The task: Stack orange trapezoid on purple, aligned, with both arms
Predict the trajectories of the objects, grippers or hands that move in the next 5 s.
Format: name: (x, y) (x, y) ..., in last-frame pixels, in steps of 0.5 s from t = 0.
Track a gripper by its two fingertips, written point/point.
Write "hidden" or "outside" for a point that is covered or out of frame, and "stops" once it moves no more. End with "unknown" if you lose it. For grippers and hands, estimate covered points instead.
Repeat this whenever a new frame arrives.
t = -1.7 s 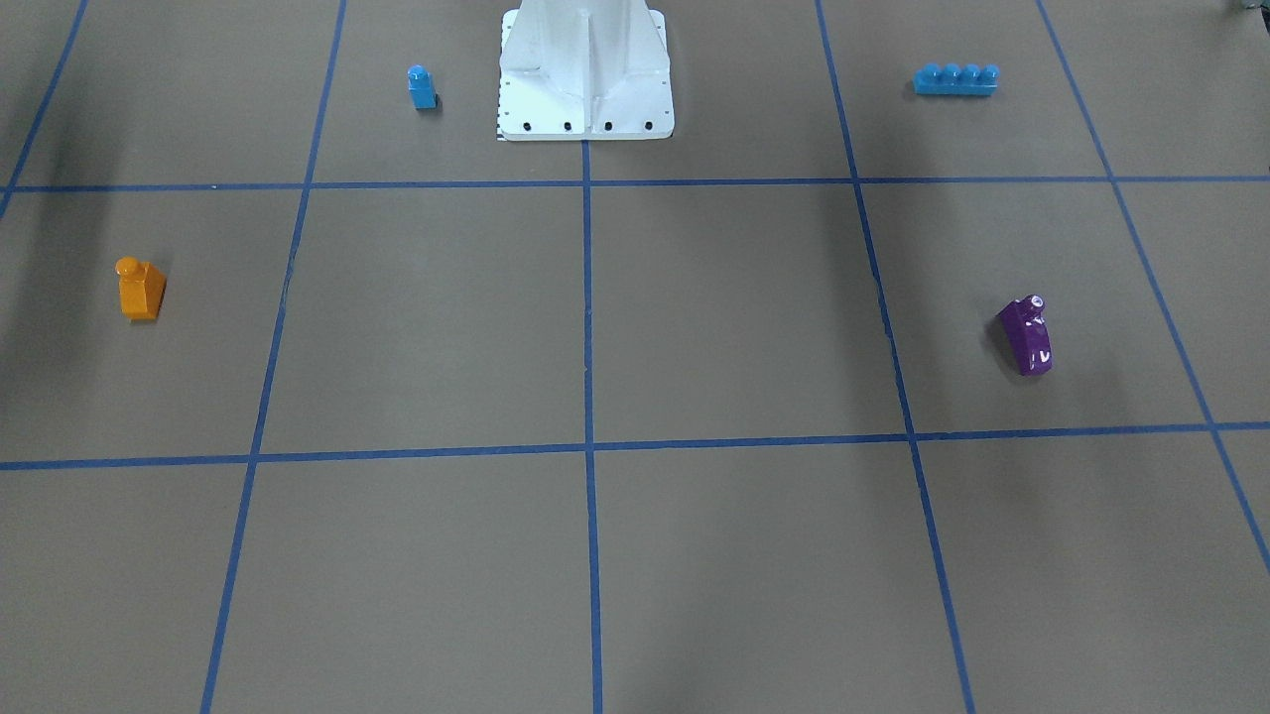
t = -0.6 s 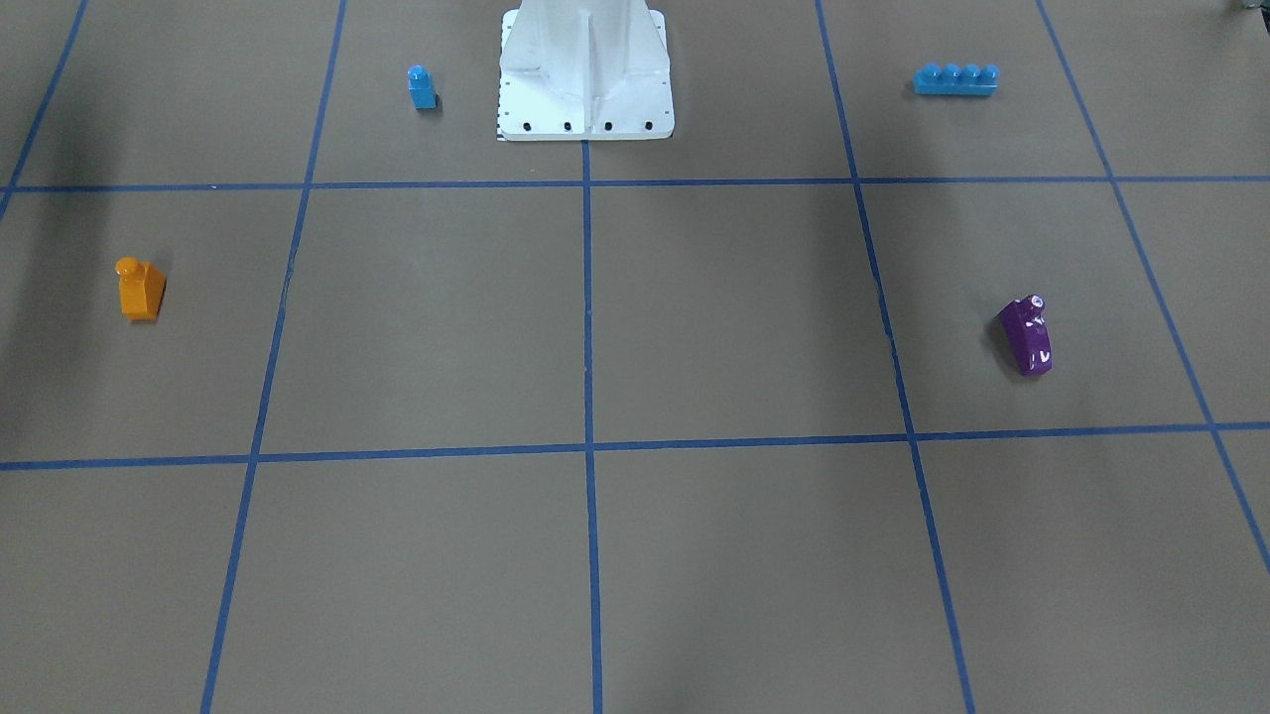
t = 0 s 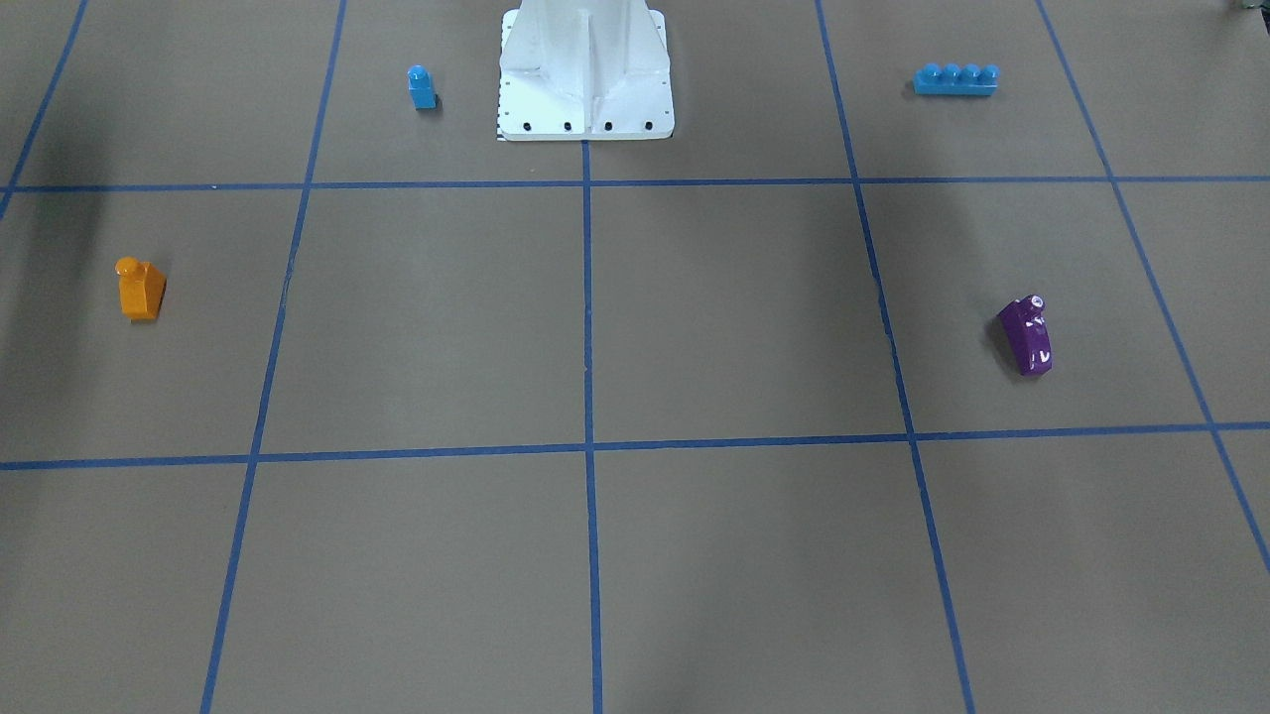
purple trapezoid block: (1026, 335) (1026, 335) (1026, 335) (1026, 335) (1026, 335) (1014, 334) (974, 334) (824, 350) (698, 349) (628, 334) (608, 332)
robot's left gripper: outside outside/(1246, 250) (1158, 305)/(1088, 303) (1079, 316)/(1013, 315) (1058, 325)/(997, 322) (1033, 328)/(1009, 327) (996, 324)/(971, 323) (857, 337)/(831, 334) (695, 343)/(670, 342) (635, 316)/(610, 315) (606, 320)/(581, 319)
robot's right gripper: outside outside (33, 339)/outside stops

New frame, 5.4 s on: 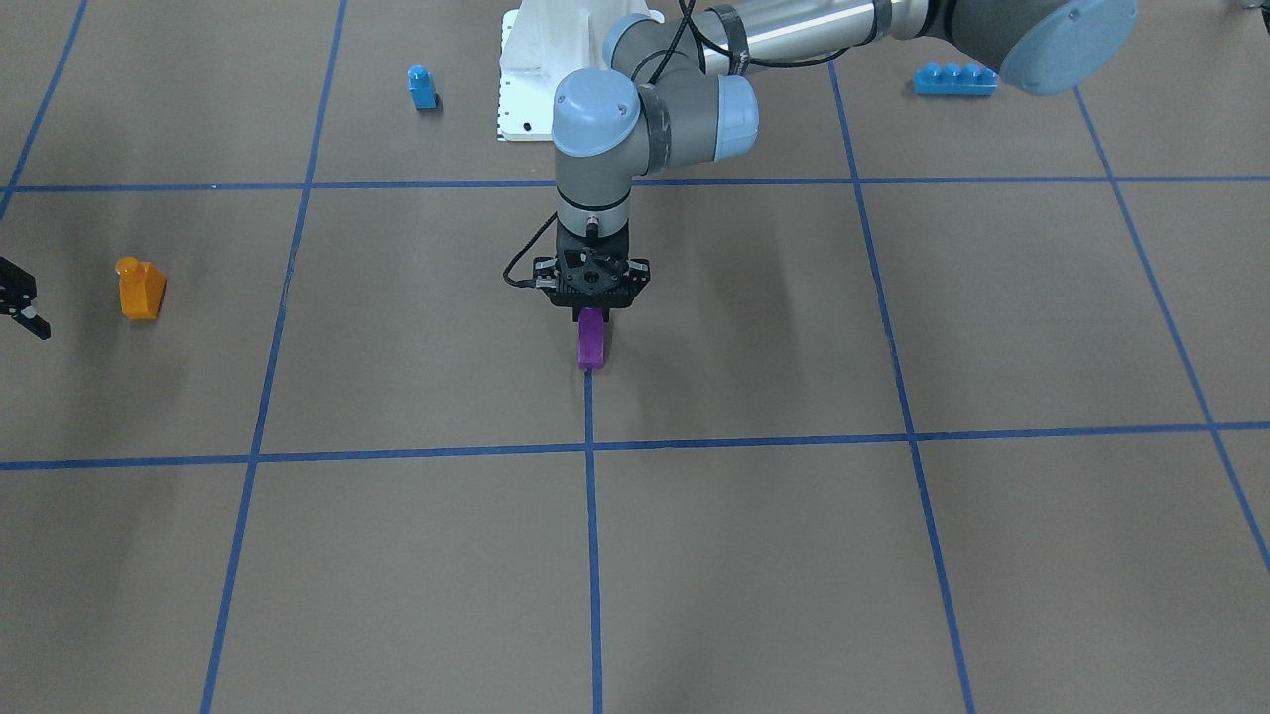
orange trapezoid block: (139, 290) (139, 290) (139, 290) (139, 290) (139, 290) (139, 290) (139, 290) (142, 290) (151, 293) (160, 296) (240, 294)
robot's left gripper: (603, 320)/(578, 320) (603, 319)/(578, 319) (606, 319)/(577, 318) (620, 310)/(556, 306) (749, 269)/(675, 256) (988, 271)/(907, 248) (1117, 272)/(1028, 243) (1122, 270)/(1034, 241) (1123, 270)/(1034, 242) (1126, 267)/(1038, 240) (1141, 258)/(1054, 236)
robot's right gripper: (42, 338)/outside (42, 338)/outside (41, 338)/outside (42, 338)/outside (65, 323)/outside (68, 300)/outside (109, 300)/(37, 308) (151, 287)/(84, 297) (159, 282)/(130, 287) (162, 281)/(136, 287) (241, 304)/(215, 311)

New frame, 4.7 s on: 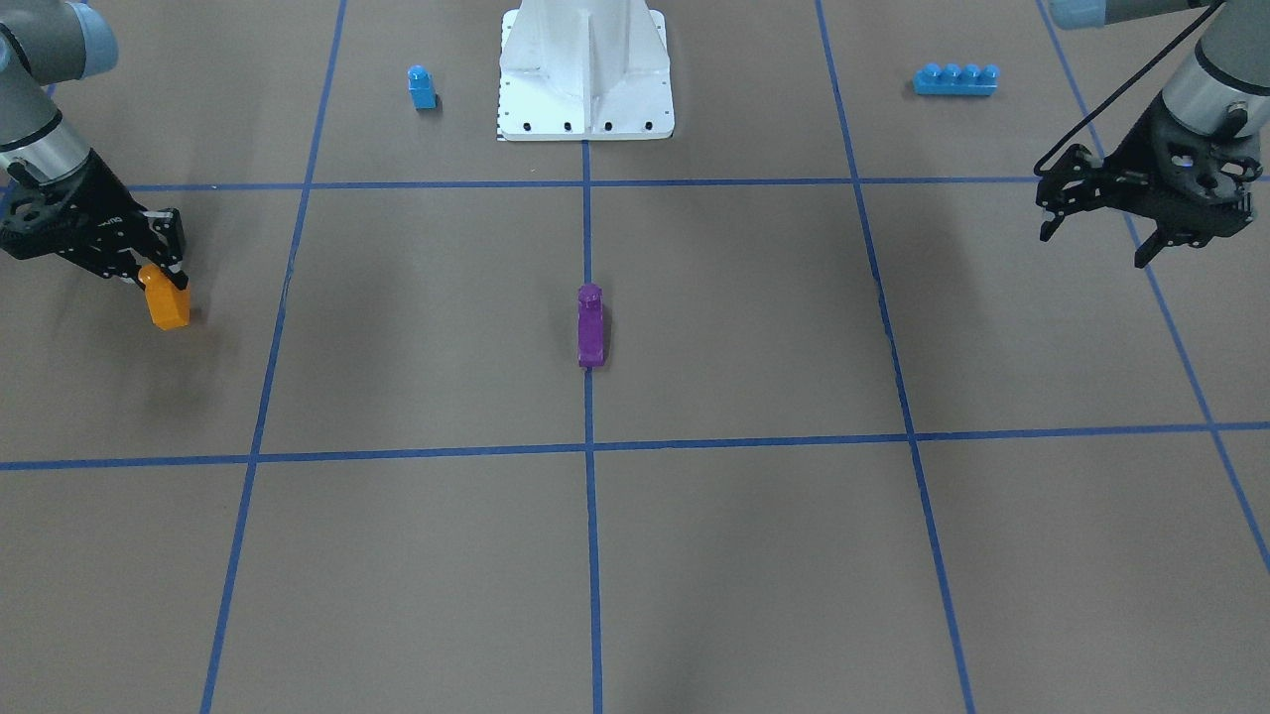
orange trapezoid block: (165, 298) (309, 290) (441, 285) (547, 284) (583, 285) stops
robot's left gripper: (1132, 263)/(1045, 238) (1156, 252)/(1070, 233) (1203, 240)/(1115, 226) (1209, 229)/(1124, 215) stops
robot's right gripper: (180, 290)/(155, 296) (304, 305)/(277, 312) (470, 266)/(441, 271) (581, 265)/(554, 268) (605, 280)/(579, 281) (599, 285)/(573, 286) stops

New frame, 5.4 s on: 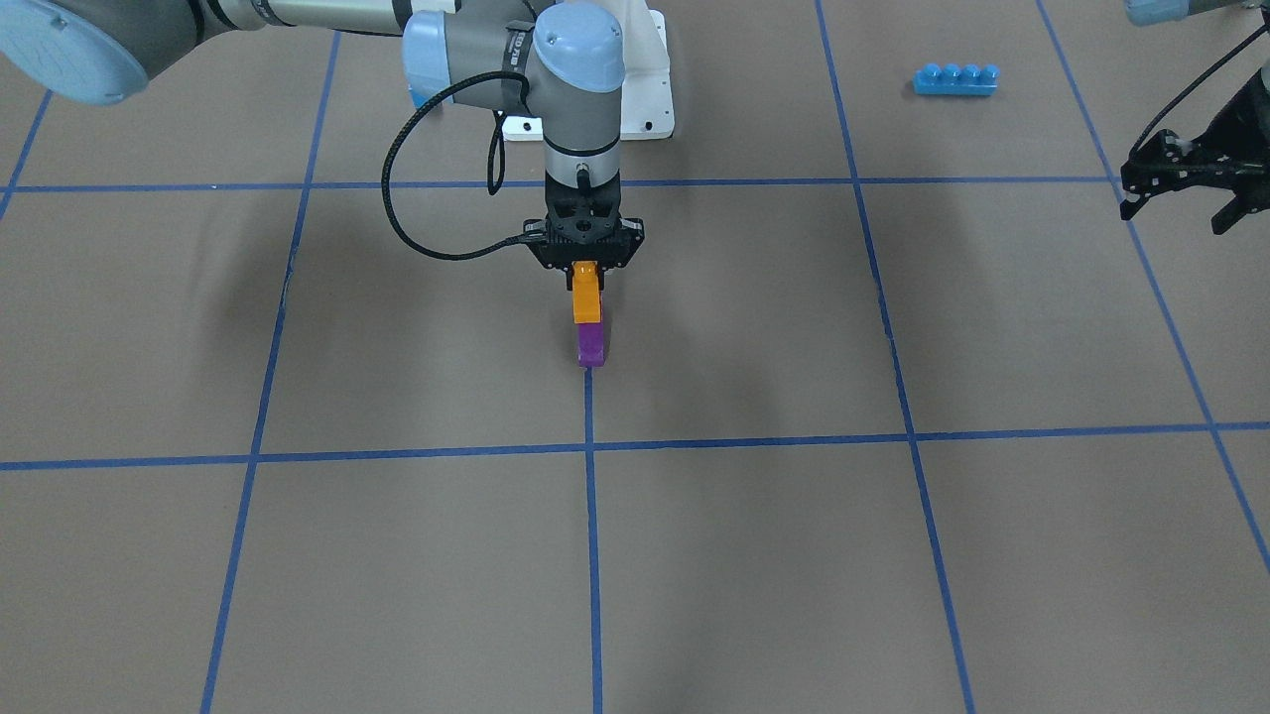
robot's right gripper: (597, 288)/(572, 289) (607, 283)/(582, 284) (608, 286)/(582, 287) (603, 293)/(577, 294) (601, 298)/(576, 299) (605, 311)/(580, 312) (611, 304)/(586, 306) (618, 295)/(591, 297) (608, 318)/(582, 315) (607, 316)/(581, 312) (609, 307)/(584, 303)

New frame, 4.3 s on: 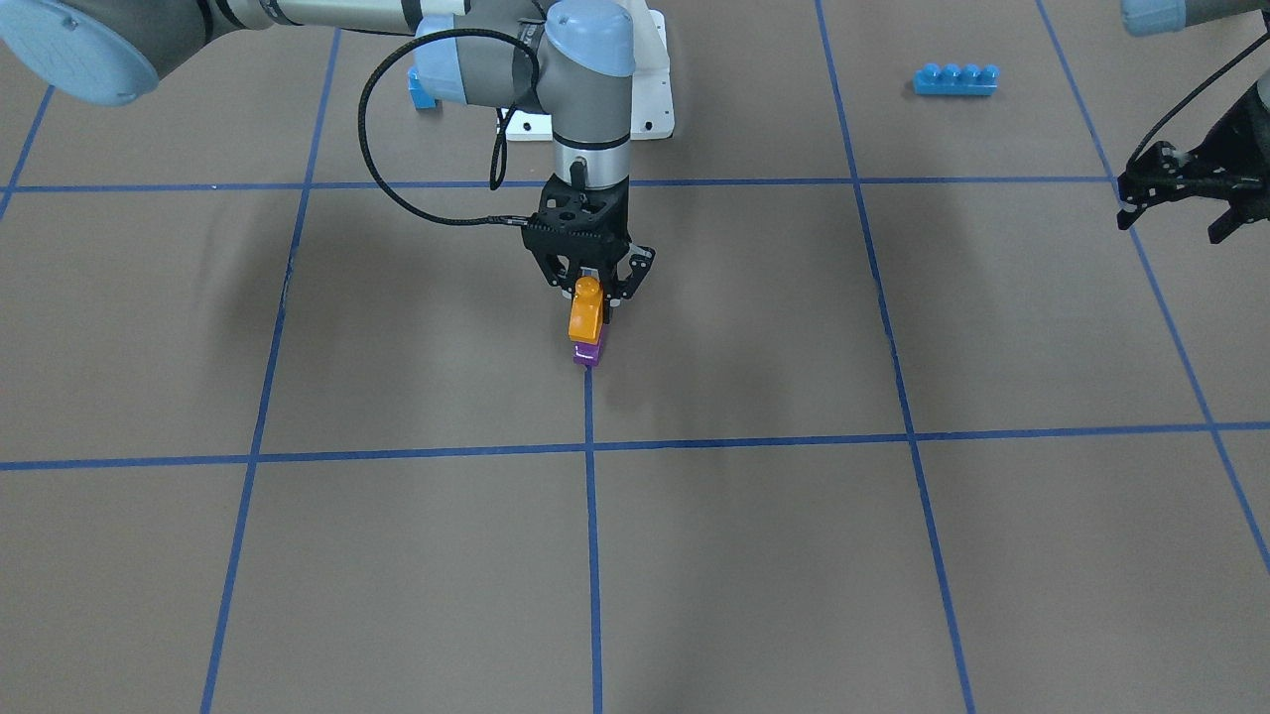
robot's left gripper: (1208, 239)/(1123, 226) (1208, 239)/(1123, 226) (1208, 239)/(1123, 226) (1207, 239)/(1123, 226) (1207, 239)/(1123, 226) (1207, 239)/(1122, 226) (1207, 239)/(1122, 226) (1206, 238)/(1122, 225) (1206, 237)/(1121, 223) (1217, 234)/(1132, 221) outside/(1192, 214)
robot's right gripper: (606, 322)/(580, 318) (610, 306)/(585, 302) (607, 311)/(582, 306) (607, 310)/(582, 305) (606, 309)/(582, 305) (605, 311)/(581, 306) (605, 311)/(580, 306) (629, 301)/(564, 290) (618, 242)/(544, 235) (494, 248)/(404, 247) (213, 275)/(105, 292)

